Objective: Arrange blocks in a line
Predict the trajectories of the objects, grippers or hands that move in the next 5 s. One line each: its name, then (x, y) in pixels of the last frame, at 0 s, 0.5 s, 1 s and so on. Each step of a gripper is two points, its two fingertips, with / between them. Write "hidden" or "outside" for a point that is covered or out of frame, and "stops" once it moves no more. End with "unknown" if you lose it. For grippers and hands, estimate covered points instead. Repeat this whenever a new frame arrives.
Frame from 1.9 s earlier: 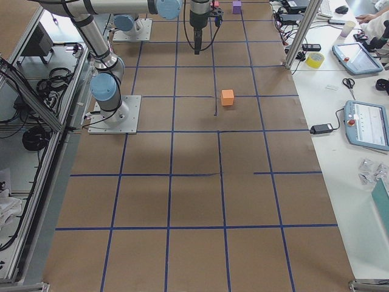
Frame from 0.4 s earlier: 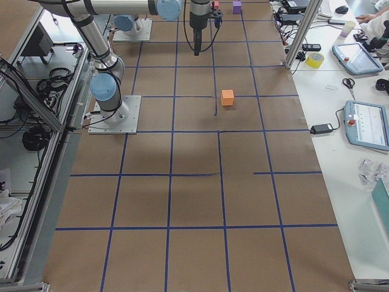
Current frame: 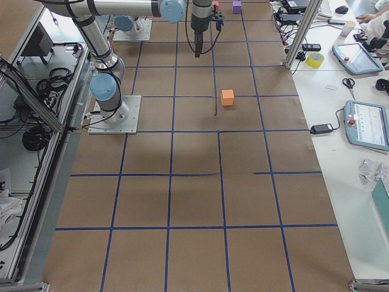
orange block: (227, 97) (227, 97) (227, 97) (227, 97) (227, 97) (228, 95) (230, 86) (231, 76) (229, 60) (227, 56) (227, 56)
robot's right gripper: (197, 44)/(197, 57) (204, 53)/(204, 65) (221, 67)/(222, 79) (227, 81)/(228, 93) (227, 89)/(228, 101) (226, 93)/(227, 104) (230, 93)/(231, 101) (232, 75)/(233, 82) (231, 57)/(231, 64) (228, 53)/(229, 59) (227, 55)/(228, 61)

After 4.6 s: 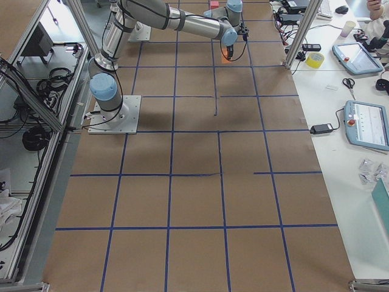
robot's left gripper: outside outside outside outside outside (214, 5)/(213, 10) (224, 26)/(225, 32) (229, 41)/(231, 48) (230, 47)/(230, 56) (229, 49)/(229, 59) (227, 52)/(228, 62)
robot's right gripper: (228, 54)/(228, 60) (227, 55)/(228, 61) (227, 53)/(229, 62) (228, 45)/(229, 55) (223, 36)/(223, 46) (210, 38)/(211, 49) (205, 37)/(206, 48) (206, 40)/(207, 52) (207, 45)/(208, 57) stops

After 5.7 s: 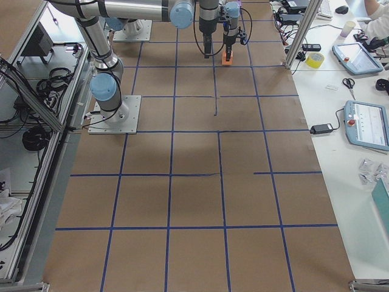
orange block: (227, 58) (230, 37) (233, 17) (232, 5) (227, 2) (227, 1) (227, 2) (227, 4) (227, 6) stops
robot's left gripper: (228, 54)/(228, 60) (236, 39)/(236, 44) (235, 14)/(236, 18) (231, 0)/(232, 4) outside/(227, 2) outside/(226, 2) outside/(227, 3) (227, 1)/(227, 4) (227, 5)/(227, 8) stops

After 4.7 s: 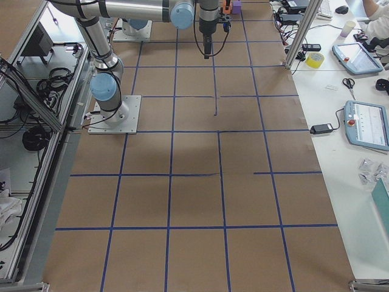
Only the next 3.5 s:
robot's left gripper: (226, 7)/(226, 11) (226, 5)/(227, 10) outside/(227, 5) outside outside outside outside outside
robot's right gripper: (206, 46)/(207, 58) (206, 46)/(207, 58) (206, 46)/(207, 58) (206, 46)/(207, 58) (206, 46)/(207, 58) (207, 46)/(207, 57) (203, 41)/(204, 53) (200, 40)/(201, 52)

